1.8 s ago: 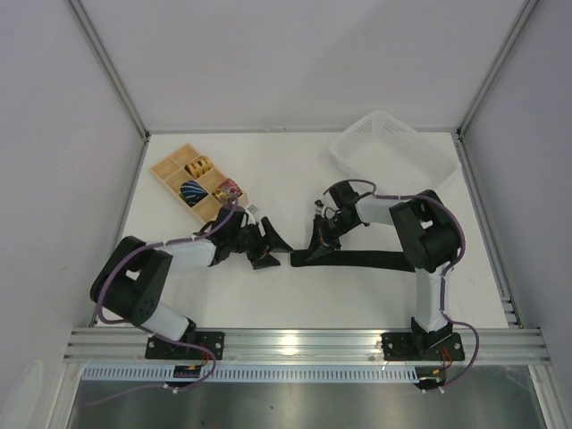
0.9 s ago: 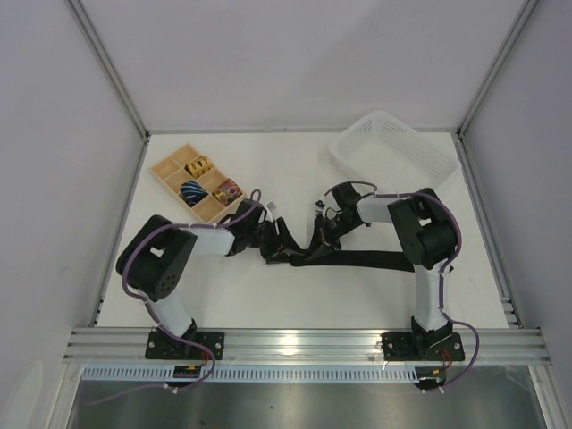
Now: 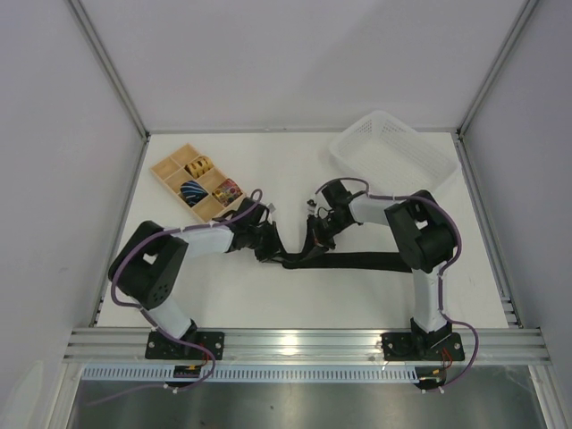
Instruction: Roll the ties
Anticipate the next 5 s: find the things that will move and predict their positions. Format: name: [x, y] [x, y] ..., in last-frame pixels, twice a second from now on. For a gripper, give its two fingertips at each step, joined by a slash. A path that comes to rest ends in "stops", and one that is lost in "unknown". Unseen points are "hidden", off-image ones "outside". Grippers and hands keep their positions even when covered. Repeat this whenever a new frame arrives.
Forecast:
black tie: [366, 261] [358, 264] [362, 266] [363, 267] [363, 268] [362, 269] [365, 269] [372, 269] [377, 270] [380, 272] [386, 273]
robot's left gripper: [289, 261]/[289, 261] [282, 264]/[282, 264] [289, 265]/[289, 265] [293, 268]/[293, 268] [291, 265]/[291, 265] [291, 265]/[291, 265] [299, 269]/[299, 269] [308, 270]/[308, 270] [314, 267]/[314, 267] [317, 268]/[318, 268] [322, 268]/[323, 268]
robot's right gripper: [302, 259]/[302, 259] [294, 264]/[294, 264] [291, 267]/[291, 267] [294, 271]/[294, 271] [292, 269]/[292, 269] [291, 270]/[291, 270] [297, 275]/[297, 275] [312, 269]/[312, 269] [321, 273]/[321, 273] [321, 273]/[321, 273] [335, 265]/[335, 265]

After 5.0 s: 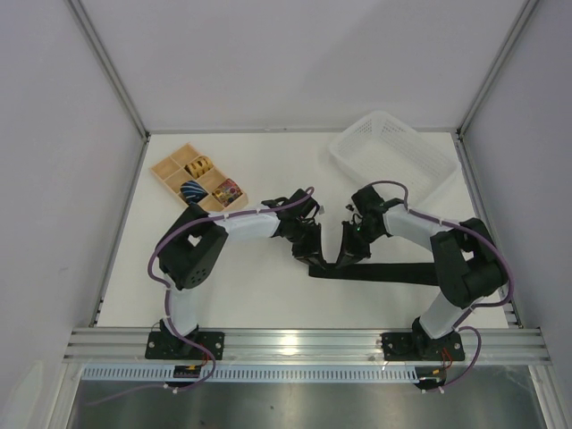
black tie: [386, 273] [386, 273] [384, 273] [382, 273] [382, 273] [378, 276] [377, 277] [377, 277] [377, 277] [376, 277] [361, 273]
robot's left gripper: [322, 268]/[323, 268] [320, 268]/[325, 267] [316, 268]/[333, 267] [315, 268]/[333, 268] [315, 268]/[332, 269] [310, 262]/[330, 262] [290, 279]/[309, 275] [294, 282]/[312, 272] [299, 281]/[312, 271] [312, 279]/[312, 278] [295, 266]/[295, 265]
robot's right gripper: [337, 266]/[337, 266] [339, 272]/[339, 272] [340, 270]/[340, 270] [324, 252]/[324, 252] [322, 266]/[322, 266] [323, 272]/[323, 272] [322, 270]/[322, 270] [321, 270]/[321, 270] [321, 271]/[321, 271] [321, 272]/[321, 272] [316, 266]/[316, 266]

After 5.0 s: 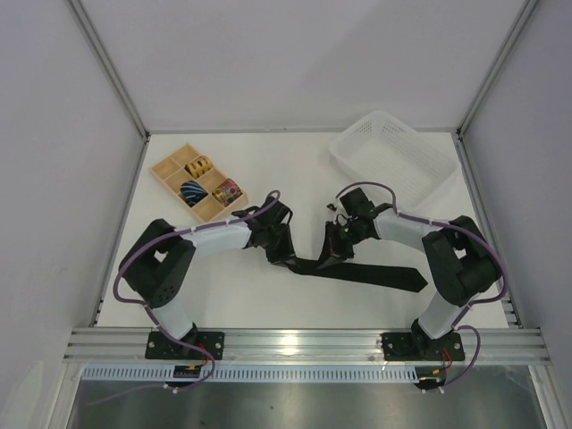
black tie: [361, 273] [357, 273] [356, 271] [361, 272] [359, 271] [353, 271] [344, 269] [341, 269] [343, 268] [347, 267] [351, 265]
robot's left gripper: [296, 266]/[297, 266] [291, 264]/[292, 264] [293, 260]/[294, 260] [299, 258]/[301, 258] [298, 259]/[299, 259] [290, 266]/[291, 266] [280, 264]/[281, 264] [277, 263]/[279, 263] [281, 261]/[282, 261] [289, 263]/[290, 263] [297, 260]/[301, 260]
robot's right gripper: [318, 266]/[318, 266] [303, 266]/[303, 266] [300, 263]/[300, 263] [304, 261]/[304, 261] [303, 261]/[303, 261] [298, 258]/[298, 258] [298, 258]/[298, 258] [290, 263]/[290, 263] [285, 261]/[285, 261] [291, 260]/[291, 260] [317, 251]/[317, 251]

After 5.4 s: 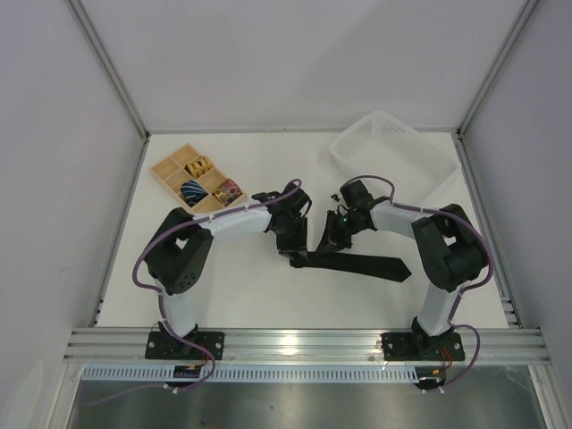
black tie: [353, 264] [352, 264] [352, 264] [353, 264] [346, 266] [342, 272] [341, 273] [339, 275] [334, 282] stops
robot's left gripper: [297, 259]/[306, 258] [288, 260]/[309, 259] [289, 255]/[309, 255] [296, 257]/[300, 257] [283, 248]/[284, 248] [282, 250]/[283, 250] [280, 258]/[281, 258] stops
robot's right gripper: [317, 253]/[317, 253] [318, 256]/[318, 256] [316, 255]/[316, 255] [317, 255]/[317, 255] [318, 255]/[318, 255] [316, 258]/[316, 258] [297, 249]/[297, 249] [293, 260]/[293, 260] [288, 261]/[288, 261] stops

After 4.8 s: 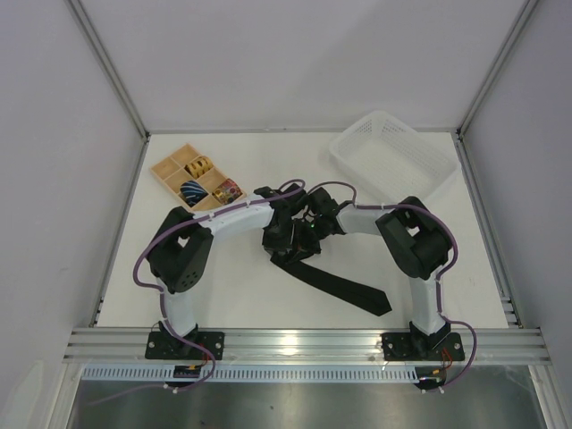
black tie: [333, 285] [332, 287] [333, 287] [336, 288] [340, 289] [343, 290] [347, 292] [352, 293] stops
robot's left gripper: [277, 256]/[278, 256] [272, 256]/[289, 258] [278, 259]/[296, 261] [282, 257]/[300, 260] [284, 256]/[302, 259] [287, 257]/[301, 258] [294, 260]/[306, 262] [301, 262]/[318, 265] [303, 262]/[320, 266] [302, 261]/[321, 265] [294, 252]/[312, 250]
robot's right gripper: [287, 262]/[287, 262] [284, 263]/[284, 263] [285, 263]/[285, 263] [289, 262]/[289, 262] [297, 264]/[297, 264] [302, 261]/[302, 261] [318, 252]/[318, 252] [313, 246]/[313, 246] [308, 256]/[308, 256] [312, 268]/[312, 268] [314, 273]/[314, 273]

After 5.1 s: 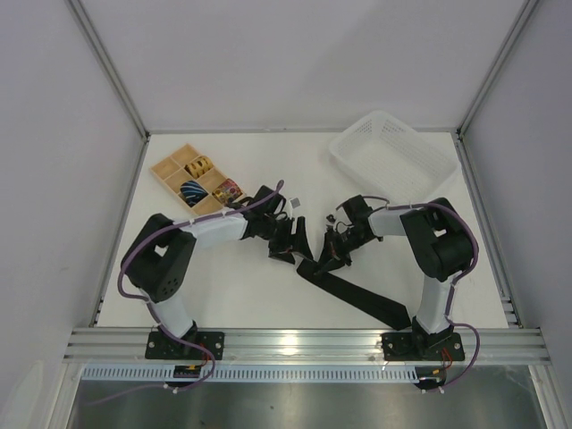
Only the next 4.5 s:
black tie: [356, 296] [358, 297] [350, 289] [338, 279] [335, 275] [337, 277] [340, 278] [343, 279] stops
robot's left gripper: [295, 261]/[312, 259] [305, 272]/[316, 270] [309, 270]/[310, 270] [290, 256]/[292, 256] [289, 251]/[291, 251] [292, 255]/[294, 255] [299, 261]/[304, 263] [302, 263]/[309, 265] [302, 264]/[322, 269] [304, 265]/[325, 271]
robot's right gripper: [315, 273]/[315, 273] [316, 275]/[316, 275] [317, 270]/[317, 270] [317, 261]/[317, 261] [307, 263]/[307, 263] [300, 259]/[300, 259] [303, 262]/[303, 262] [317, 255]/[317, 255] [321, 252]/[321, 252] [309, 253]/[309, 253]

